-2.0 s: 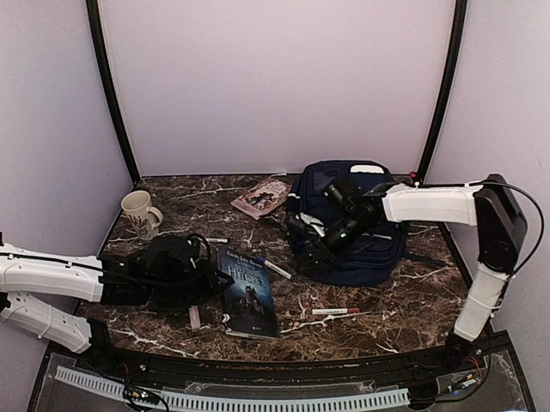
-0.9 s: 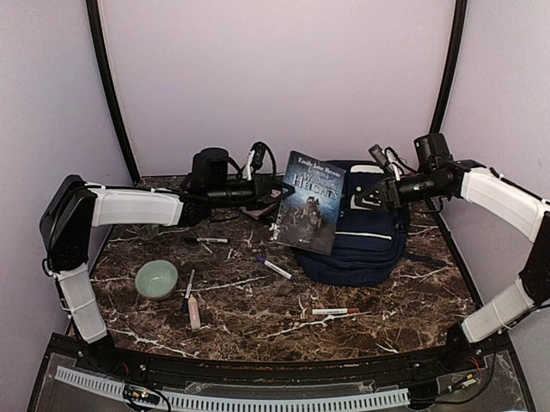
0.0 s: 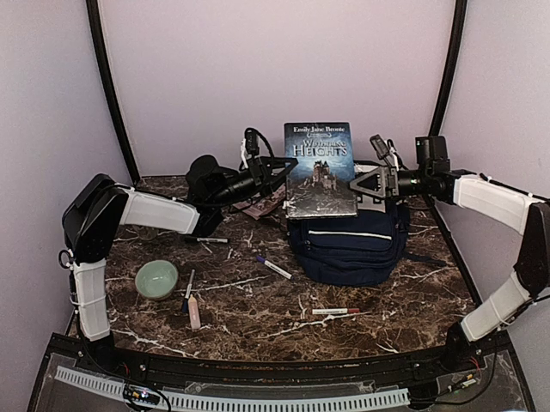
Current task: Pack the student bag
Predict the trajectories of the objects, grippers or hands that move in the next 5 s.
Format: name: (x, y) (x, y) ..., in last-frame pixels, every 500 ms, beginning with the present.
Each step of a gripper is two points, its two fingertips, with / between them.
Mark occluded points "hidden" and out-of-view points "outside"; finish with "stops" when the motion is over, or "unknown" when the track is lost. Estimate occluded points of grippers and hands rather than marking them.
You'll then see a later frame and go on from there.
dark Wuthering Heights book: (321, 170) (321, 170) (324, 170) (380, 177) (402, 185) (403, 190) (405, 189) (423, 171) (406, 192) (389, 213) (373, 234)
left gripper: (297, 161)/(296, 164) (299, 161)/(297, 164) (299, 159)/(297, 163) (314, 186)/(309, 183) (336, 236)/(332, 229) (351, 271)/(350, 264) (350, 268)/(348, 265) (353, 254)/(351, 251) (350, 227)/(348, 224) (347, 200)/(345, 197) (344, 172)/(342, 170)
right gripper: (349, 185)/(352, 183) (342, 178)/(346, 178) (344, 175)/(346, 176) (396, 184)/(398, 185) (416, 193)/(418, 193) (417, 199)/(419, 199) (419, 198)/(421, 198) (437, 179)/(439, 179) (423, 199)/(425, 200) (409, 219)/(411, 221) (395, 240)/(397, 242)

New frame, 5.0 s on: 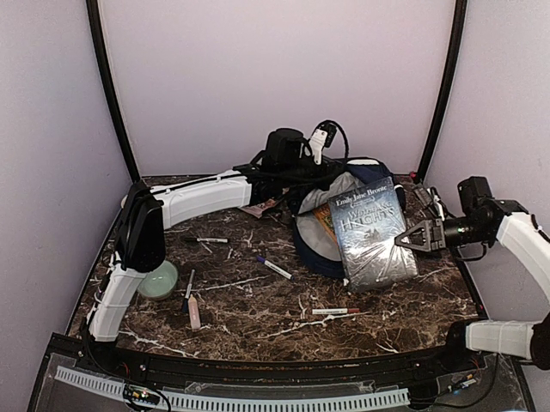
dark Wuthering Heights book: (372, 234) (353, 250) (339, 261) (348, 247) (351, 239) (354, 237) (355, 239) (355, 239) (355, 237) (350, 222) (348, 212)
left gripper: (344, 172)/(342, 169) (348, 177)/(346, 175) (351, 183)/(349, 180) (347, 188)/(345, 186) (347, 195)/(345, 192) (346, 197)/(344, 195) stops
right gripper: (394, 240)/(397, 242) (373, 251)/(376, 253) (357, 258)/(360, 260) (364, 244)/(367, 247) (367, 232)/(369, 235) (379, 226)/(383, 231) (390, 231)/(394, 236) (360, 255)/(363, 260) (335, 261)/(337, 265) (330, 242)/(333, 246) (329, 232)/(332, 237)

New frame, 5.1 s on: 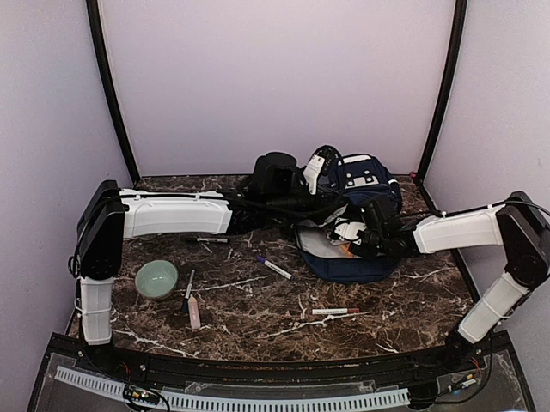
left gripper: (346, 202)/(345, 199) (346, 203)/(345, 200) (345, 200)/(343, 197) (346, 205)/(344, 203) (348, 232)/(344, 227) (317, 225)/(313, 218) (272, 199)/(268, 192) (253, 193)/(250, 186) (249, 193)/(245, 185) (249, 193)/(246, 185) (240, 207)/(241, 200)
right gripper: (329, 231)/(332, 235) (333, 234)/(335, 239) (327, 227)/(329, 231) (346, 248)/(349, 252) (370, 231)/(372, 229) (346, 211)/(348, 207) (303, 199)/(303, 195) (276, 197)/(276, 192) (265, 201)/(265, 195) (259, 207)/(260, 201) (261, 208)/(263, 202)

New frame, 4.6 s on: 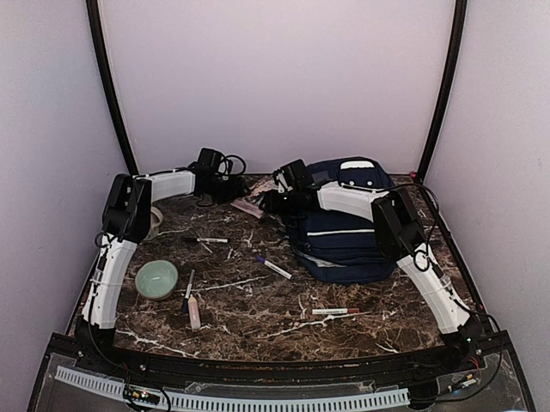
pink Taming of the Shrew book: (260, 197) (256, 202) (251, 207) (248, 212) stops
left gripper: (249, 193)/(246, 185) (239, 209)/(240, 203) (231, 223)/(235, 218) (228, 231)/(233, 227) stops
right gripper: (259, 208)/(260, 202) (262, 208)/(264, 202) (263, 209)/(266, 207) (259, 212)/(264, 217) (250, 212)/(258, 221) (247, 209)/(256, 219) (245, 209)/(255, 218) (241, 208)/(250, 219) (235, 205)/(243, 220) (237, 209)/(247, 221) (241, 214)/(248, 221)

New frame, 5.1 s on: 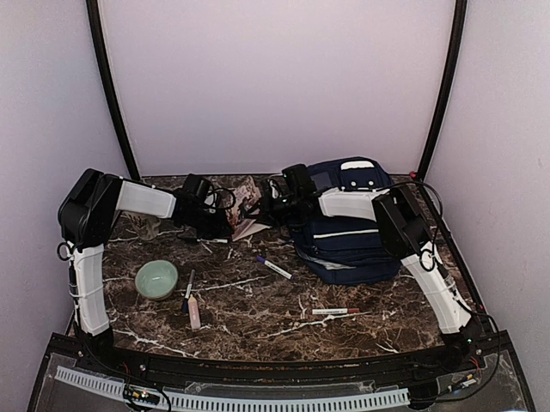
pink Taming of the Shrew book: (246, 209) (249, 176) (261, 152) (293, 152) (310, 155) (312, 160) (315, 168) (321, 173) (325, 176) (322, 175) (317, 171)
left gripper: (230, 235)/(235, 231) (227, 206)/(226, 201) (238, 189)/(233, 184) (278, 196)/(272, 193) (305, 191)/(298, 191) (311, 181)/(307, 184) (312, 188)/(309, 191) (314, 193)/(312, 195) (318, 195)/(316, 198) (317, 193)/(314, 195) (312, 188)/(309, 191)
right gripper: (244, 215)/(248, 219) (253, 188)/(257, 189) (271, 171)/(274, 171) (308, 176)/(310, 176) (327, 183)/(330, 183) (335, 191)/(339, 184) (355, 195)/(358, 177) (352, 198)/(356, 180) (340, 203)/(347, 189) (336, 205)/(342, 194) (338, 202)/(342, 197)

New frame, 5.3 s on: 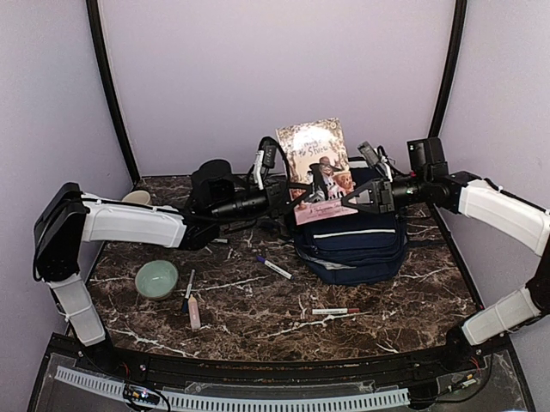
pink Taming of the Shrew book: (317, 171) (371, 163) (395, 188) (394, 186) (395, 187) (401, 181) (413, 155) (411, 157) (377, 224) (348, 247) (336, 247)
left gripper: (312, 187)/(308, 191) (320, 204)/(314, 199) (349, 255)/(345, 247) (358, 281)/(355, 274) (355, 276)/(353, 270) (356, 271)/(355, 268) (363, 252)/(362, 249) (355, 219)/(353, 215) (335, 190)/(333, 186) (337, 191)/(336, 188) (347, 197)/(346, 194)
right gripper: (341, 202)/(344, 200) (386, 192)/(389, 192) (405, 218)/(408, 218) (405, 218)/(407, 218) (405, 218)/(408, 218) (411, 212)/(413, 212) (422, 188)/(425, 188) (429, 193)/(432, 194) (406, 251)/(409, 251) (377, 264)/(380, 265) (362, 258)/(364, 260)

